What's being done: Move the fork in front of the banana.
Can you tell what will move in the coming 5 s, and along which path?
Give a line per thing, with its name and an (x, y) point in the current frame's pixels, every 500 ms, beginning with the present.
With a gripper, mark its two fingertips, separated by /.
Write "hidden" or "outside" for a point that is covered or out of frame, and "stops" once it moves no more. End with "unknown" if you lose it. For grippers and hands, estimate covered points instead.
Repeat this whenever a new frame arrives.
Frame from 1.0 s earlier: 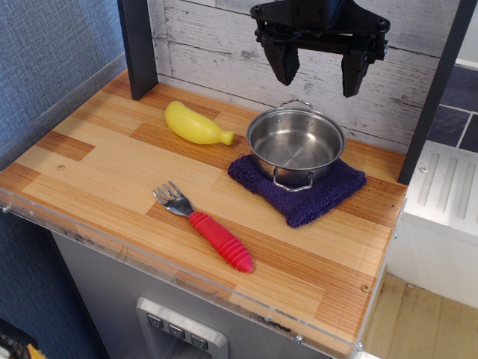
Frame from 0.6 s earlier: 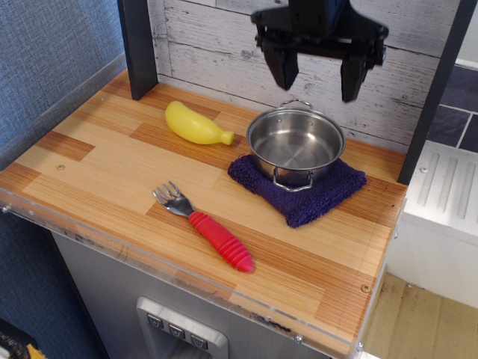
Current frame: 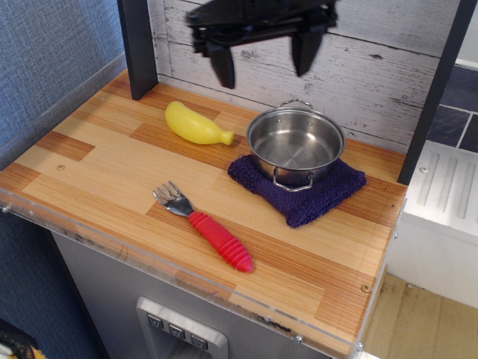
fork with red handle: (208, 229) (208, 229) (208, 229) (208, 229) (208, 229) (205, 232) (202, 234) (197, 197) (184, 152) (171, 144) (154, 137)
black robot gripper: (229, 87)/(300, 75) (176, 169)/(237, 134) (164, 238)/(216, 197) (181, 243)/(230, 207) (191, 254)/(238, 223) (202, 254)/(229, 235) (204, 255)/(228, 239) (198, 218)/(223, 202) (187, 172)/(211, 156) (174, 163)/(197, 148) (158, 154)/(180, 140)

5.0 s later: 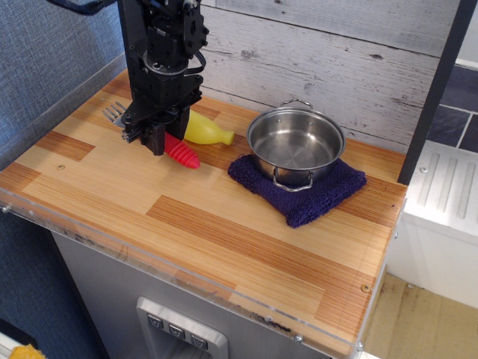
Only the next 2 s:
fork with red handle: (154, 137) (153, 147) stops
black robot gripper: (158, 154)/(180, 140) (154, 163)/(176, 148) (147, 165)/(178, 145) (148, 150)/(183, 128) (151, 123)/(189, 99)

